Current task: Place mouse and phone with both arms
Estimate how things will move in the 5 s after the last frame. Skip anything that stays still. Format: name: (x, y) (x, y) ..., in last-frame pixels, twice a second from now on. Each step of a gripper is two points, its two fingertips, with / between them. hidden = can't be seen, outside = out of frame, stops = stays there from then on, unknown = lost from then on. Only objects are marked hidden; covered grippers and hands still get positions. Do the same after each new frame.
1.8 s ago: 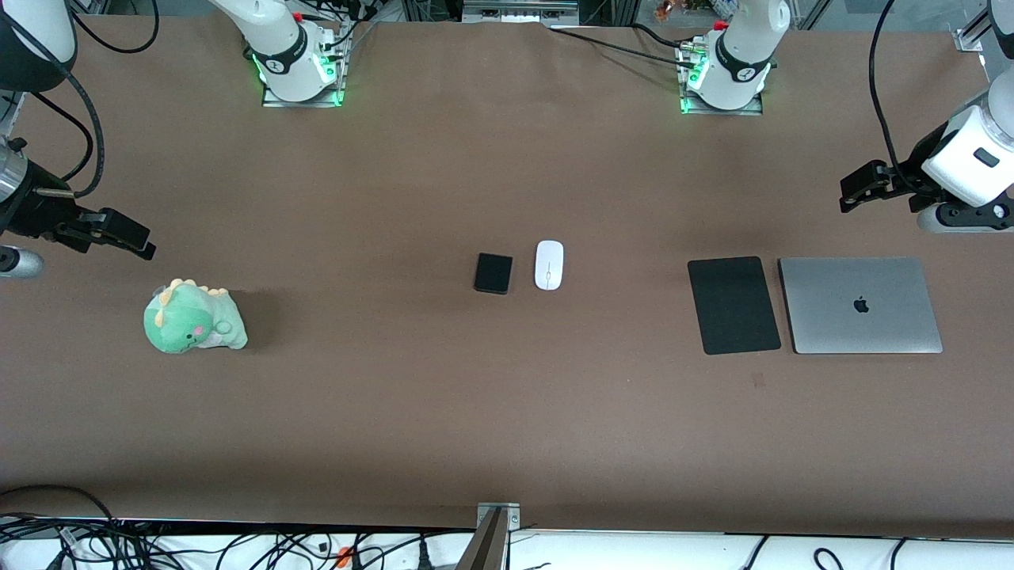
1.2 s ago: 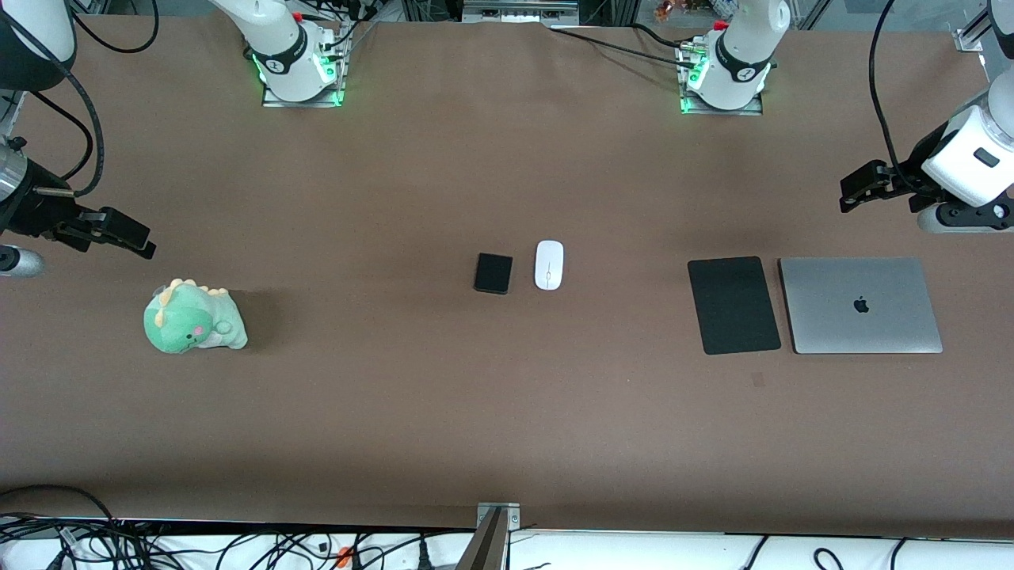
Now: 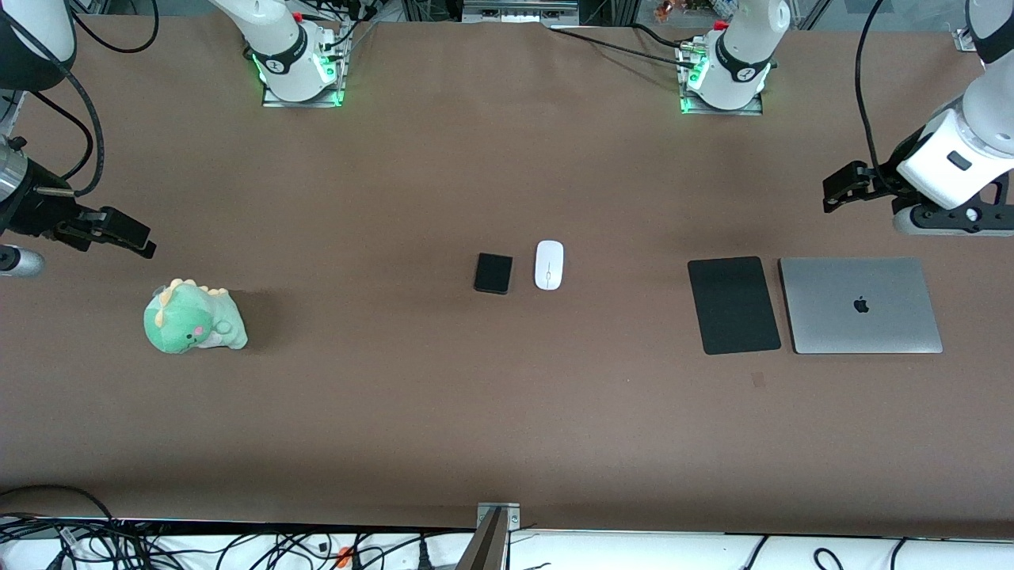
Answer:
robot's left gripper: (827, 206)/(891, 208) (770, 220)/(831, 218) (684, 232)/(739, 228) (613, 233)/(664, 228) (569, 241)/(617, 235) (553, 239)/(599, 232) (538, 240)/(582, 235) (536, 257)/(579, 256) (532, 260)/(573, 260) (526, 261)/(566, 262) (528, 264)/(563, 265)
robot's right gripper: (92, 246)/(150, 253) (92, 246)/(150, 253) (92, 246)/(150, 252) (93, 245)/(151, 251) (94, 245)/(152, 251) (96, 243)/(154, 250) (113, 237)/(171, 241) (128, 235)/(185, 238) (144, 236)/(200, 239) stops

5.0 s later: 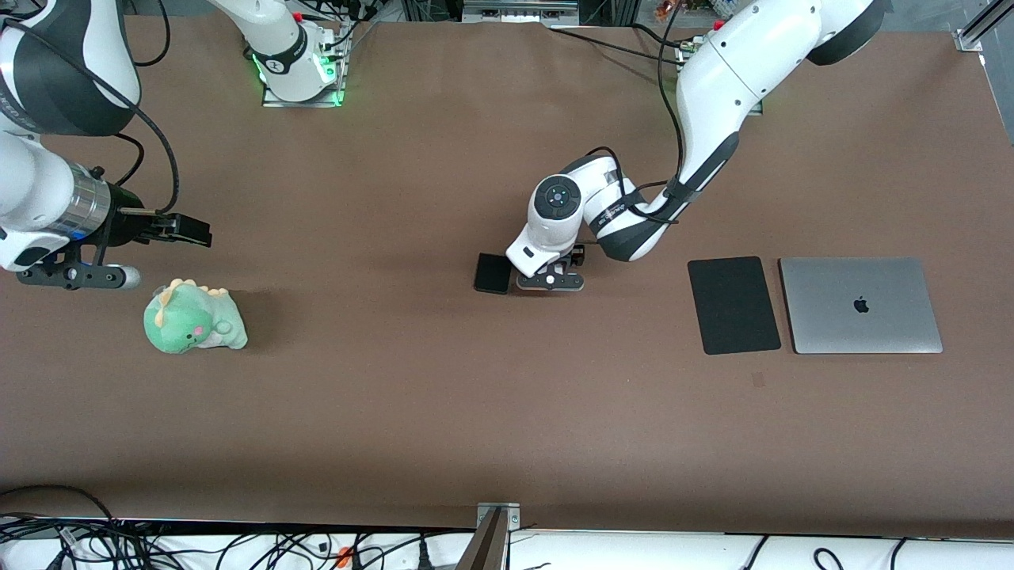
small black phone: (493, 272) (493, 272) (493, 272) (493, 272) (493, 272) (493, 272) (493, 272) (495, 273) (497, 274) (494, 277) (468, 291)
robot's left gripper: (527, 263)/(563, 264) (536, 269)/(562, 269) (569, 286)/(597, 283) (643, 305)/(674, 299) (743, 312)/(775, 309) (737, 302)/(766, 300) (719, 300)/(746, 298) (722, 304)/(749, 302) (722, 308)/(760, 305) (767, 318)/(816, 312) (825, 303)/(884, 291)
robot's right gripper: (151, 238)/(207, 241) (152, 239)/(207, 242) (160, 241)/(214, 244) (217, 252)/(269, 256) (325, 272)/(373, 281) (415, 280)/(459, 288) (460, 281)/(500, 289) (471, 280)/(511, 287) (475, 280)/(513, 286) (477, 282)/(509, 287) (444, 300)/(479, 304)

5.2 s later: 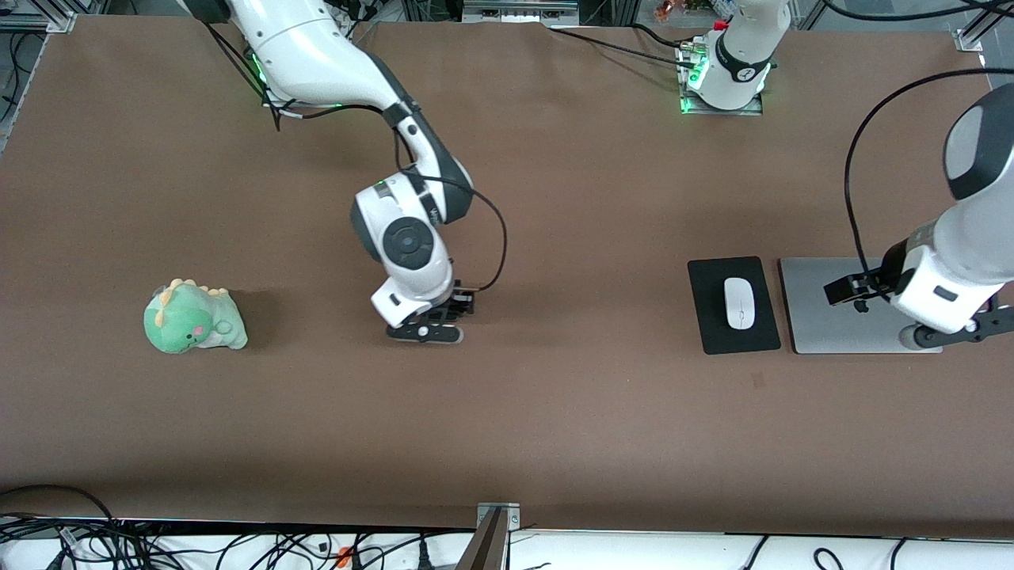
small black phone: (448, 301) (361, 317) (310, 324) (306, 322) stops
robot's left gripper: (833, 297)/(893, 284) (851, 282)/(914, 266) (855, 263)/(919, 248) (861, 228)/(925, 215) (858, 201)/(924, 189) stops
robot's right gripper: (421, 310)/(457, 312) (336, 331)/(372, 333) (291, 335)/(325, 340) (289, 333)/(322, 334) (285, 332)/(319, 332) (279, 329)/(319, 332) (229, 331)/(272, 333) (135, 279)/(184, 278) (89, 231)/(146, 231) (72, 208)/(130, 212) (64, 216)/(123, 221)

